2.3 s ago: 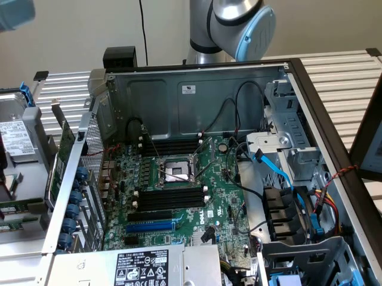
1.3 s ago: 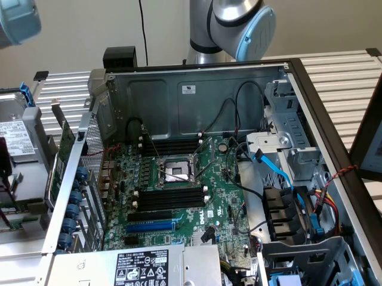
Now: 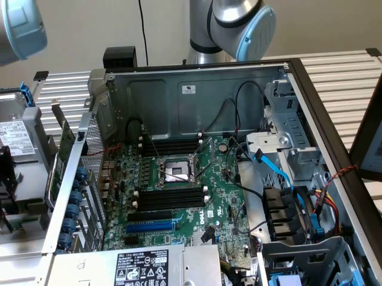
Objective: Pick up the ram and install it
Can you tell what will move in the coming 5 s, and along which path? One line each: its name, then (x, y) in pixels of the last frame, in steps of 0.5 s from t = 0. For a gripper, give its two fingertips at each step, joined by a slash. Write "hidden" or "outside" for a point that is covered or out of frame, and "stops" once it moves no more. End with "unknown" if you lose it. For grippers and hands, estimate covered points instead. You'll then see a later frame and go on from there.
green RAM stick: (5, 226) (5, 226) (3, 222) (0, 213) (0, 204) (0, 193) (0, 182) (0, 172) (0, 162) (0, 151) (0, 139)
black two-finger gripper: (11, 231)/(18, 215) (13, 229)/(16, 220) (12, 223)/(13, 220) (7, 214)/(8, 210) outside outside outside outside (0, 160)/(1, 156) (1, 153)/(2, 149) (3, 141)/(5, 137)

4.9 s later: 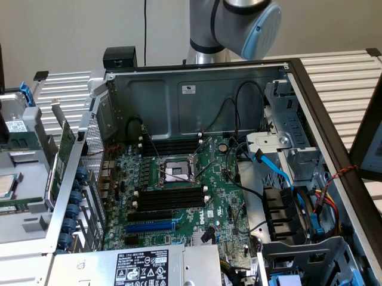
green RAM stick: (0, 142) (2, 128) (6, 115) (14, 104) (31, 103) (47, 101) (64, 99) (80, 98) (97, 97) (113, 95) (123, 89)
black two-finger gripper: (2, 144)/(4, 140) (6, 130)/(8, 127) (13, 118)/(14, 114) (22, 107)/(23, 103) (39, 105)/(40, 101) (55, 103)/(57, 99) (72, 101)/(73, 98) (89, 100)/(90, 96) (105, 99)/(106, 95) (121, 97)/(122, 94) (132, 91)/(133, 88)

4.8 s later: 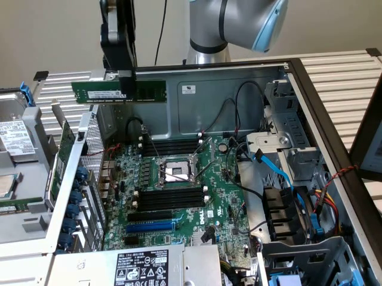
green RAM stick: (119, 92) (130, 85) (142, 81) (155, 78) (161, 82) (167, 86) (166, 93) (166, 99) (166, 104) (166, 108) (166, 112)
black two-finger gripper: (128, 94)/(129, 91) (138, 87)/(139, 84) (150, 83)/(151, 80) (164, 80)/(165, 77) (170, 84)/(170, 81) (175, 88)/(175, 85) (174, 94)/(174, 91) (174, 101)/(174, 98) (174, 106)/(174, 103) (174, 110)/(174, 107) (175, 114)/(175, 111)

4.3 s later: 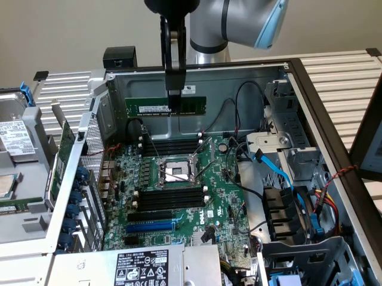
green RAM stick: (166, 107) (166, 110) (167, 114) (167, 118) (167, 123) (167, 128) (167, 129) (168, 138) (169, 144) (169, 148) (168, 150)
black two-finger gripper: (174, 108)/(174, 105) (174, 112)/(174, 109) (175, 116)/(175, 113) (175, 120)/(175, 117) (175, 125)/(175, 122) (175, 130)/(175, 127) (175, 130)/(175, 127) (176, 140)/(176, 137) (177, 146)/(177, 143) (177, 150)/(177, 147) (175, 152)/(175, 149)

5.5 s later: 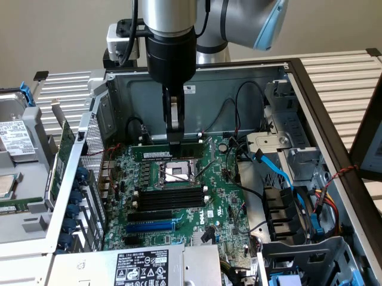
green RAM stick: (168, 152) (168, 157) (168, 161) (169, 163) (169, 164) (169, 166) (169, 168) (169, 170) (169, 172) (169, 174) (169, 176)
black two-finger gripper: (175, 154)/(175, 151) (175, 159)/(175, 156) (175, 163)/(175, 160) (175, 165)/(175, 162) (175, 166)/(175, 163) (176, 168)/(176, 165) (176, 170)/(176, 167) (176, 172)/(176, 169) (176, 174)/(176, 171) (176, 176)/(176, 173) (177, 177)/(177, 174)

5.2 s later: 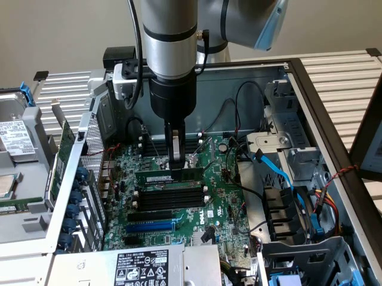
green RAM stick: (169, 176) (170, 179) (170, 181) (170, 184) (171, 187) (171, 187) (171, 188) (171, 189) stops
black two-finger gripper: (177, 178)/(177, 175) (177, 181)/(177, 178) (177, 183)/(177, 180) (177, 186)/(177, 183) (177, 188)/(177, 185) (177, 189)/(177, 186) (177, 189)/(177, 187) (177, 191)/(177, 188) stops

